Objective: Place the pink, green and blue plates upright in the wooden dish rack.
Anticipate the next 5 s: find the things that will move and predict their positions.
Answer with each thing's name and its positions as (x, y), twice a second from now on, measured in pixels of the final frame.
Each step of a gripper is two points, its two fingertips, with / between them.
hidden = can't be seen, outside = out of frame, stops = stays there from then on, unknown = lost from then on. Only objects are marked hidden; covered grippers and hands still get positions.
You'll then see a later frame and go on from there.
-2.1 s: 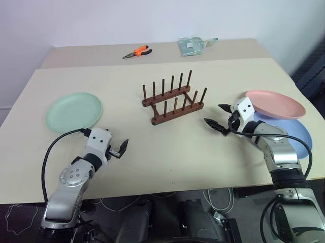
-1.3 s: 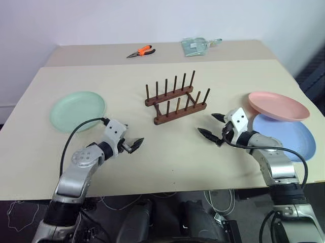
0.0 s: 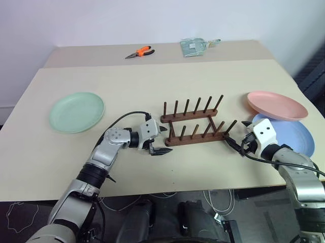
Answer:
wooden dish rack: (196, 125) (195, 122) (193, 110) (192, 103) (193, 103) (194, 102) stops
pink plate: (277, 106) (275, 105) (276, 107) (277, 107) (279, 100) (277, 84) (231, 46) (229, 67) (229, 86) stops
green plate: (77, 112) (76, 114) (77, 113) (78, 113) (78, 113) (79, 113) (83, 111) stops
blue plate: (283, 136) (281, 136) (281, 137) (282, 138) (283, 138) (284, 139) (289, 141) stops
left gripper: (168, 130)/(173, 149) (159, 142)/(161, 145) (175, 127)/(176, 129) (167, 124)/(168, 125) (172, 130)/(174, 131) (177, 130)/(178, 132) (167, 125)/(169, 126) (169, 125)/(170, 127) (169, 125)/(171, 127) (106, 107)/(108, 107) (69, 114)/(71, 114)
right gripper: (223, 135)/(241, 121) (228, 140)/(229, 139) (214, 128)/(215, 126) (229, 120)/(235, 114) (261, 114)/(270, 102) (262, 106)/(264, 103) (224, 63)/(228, 61) (225, 79)/(229, 77) (231, 79)/(245, 72) (205, 96)/(218, 73) (168, 119)/(178, 90)

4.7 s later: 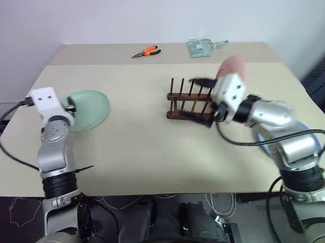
pink plate: (229, 86) (226, 86) (223, 85) stops
green plate: (82, 111) (84, 108) (142, 68) (171, 52) (177, 56) (192, 58) (200, 65) (200, 78) (199, 84) stops
blue plate: (289, 140) (287, 140) (284, 138) (282, 137) (282, 137) (282, 137) (282, 137) (283, 137) (284, 137) (283, 136) (287, 132)
left gripper: (68, 98)/(70, 97) (69, 124)/(72, 126) (115, 71)/(117, 73) (139, 50)/(141, 52) (62, 32)/(82, 28) (109, 86)/(126, 89) (144, 118)/(157, 126) (147, 121)/(159, 130) (149, 121)/(161, 130) (155, 122)/(166, 132) (159, 124)/(170, 134)
right gripper: (179, 112)/(188, 80) (161, 124)/(171, 97) (159, 110)/(168, 82) (167, 86)/(167, 84) (170, 88)/(172, 85) (185, 76)/(188, 74) (195, 72)/(198, 72) (194, 75)/(205, 72) (213, 60)/(230, 50) (238, 108)/(259, 98) (253, 131)/(260, 126)

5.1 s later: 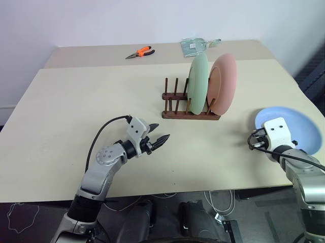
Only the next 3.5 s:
blue plate: (288, 131) (291, 3) (161, 41) (165, 48) (170, 55) (169, 67) (170, 83) (172, 83)
left gripper: (159, 124)/(170, 134) (144, 113)/(156, 122) (125, 108)/(138, 116) (127, 110)/(140, 117) (129, 111)/(142, 118) (130, 112)/(143, 120) (131, 113)/(144, 120) (133, 114)/(145, 121)
right gripper: (256, 134)/(259, 129) (265, 19)/(274, 17) (157, 24)/(159, 23) (162, 29)/(165, 27) (168, 33)/(170, 32) (167, 46)/(169, 44) (165, 47)/(172, 44) (174, 36)/(194, 27)

